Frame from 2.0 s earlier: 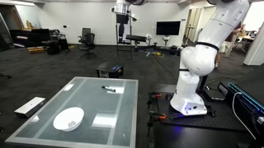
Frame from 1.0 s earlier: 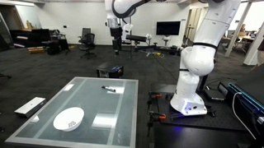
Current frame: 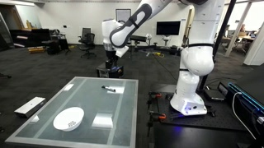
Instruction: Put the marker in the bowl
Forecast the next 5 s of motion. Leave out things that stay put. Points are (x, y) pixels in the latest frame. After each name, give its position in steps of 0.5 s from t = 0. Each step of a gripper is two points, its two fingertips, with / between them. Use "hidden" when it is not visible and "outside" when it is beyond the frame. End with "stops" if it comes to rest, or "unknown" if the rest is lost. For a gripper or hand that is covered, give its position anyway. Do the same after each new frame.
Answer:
black and grey marker: (109, 88) (109, 88) (109, 88) (109, 88) (109, 88) (109, 88) (109, 89) (109, 89) (108, 88) (103, 84) (95, 83)
gripper: (115, 66)/(110, 72) (115, 69)/(110, 75) (114, 70)/(110, 76) (113, 76)/(108, 82) (113, 79)/(108, 85) (112, 82)/(108, 88) (112, 85)/(108, 91) (111, 88)/(108, 91) (109, 89)/(108, 90) (105, 85)/(104, 86) (97, 80)/(97, 81)

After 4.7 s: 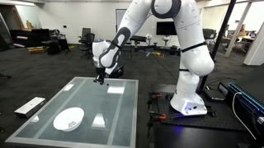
black and grey marker: (101, 83) (92, 83) (82, 85) (71, 92) (65, 99) (63, 106) (63, 111) (64, 116) (64, 121) stops
gripper: (102, 83)/(102, 84) (94, 80)/(93, 81) (84, 84)/(84, 86) (73, 91)/(73, 93) (67, 98)/(67, 100) (66, 105)/(66, 107) (67, 111)/(67, 113) (67, 114)/(67, 117) (65, 109)/(67, 118) (65, 103)/(67, 113) (74, 96)/(76, 105)

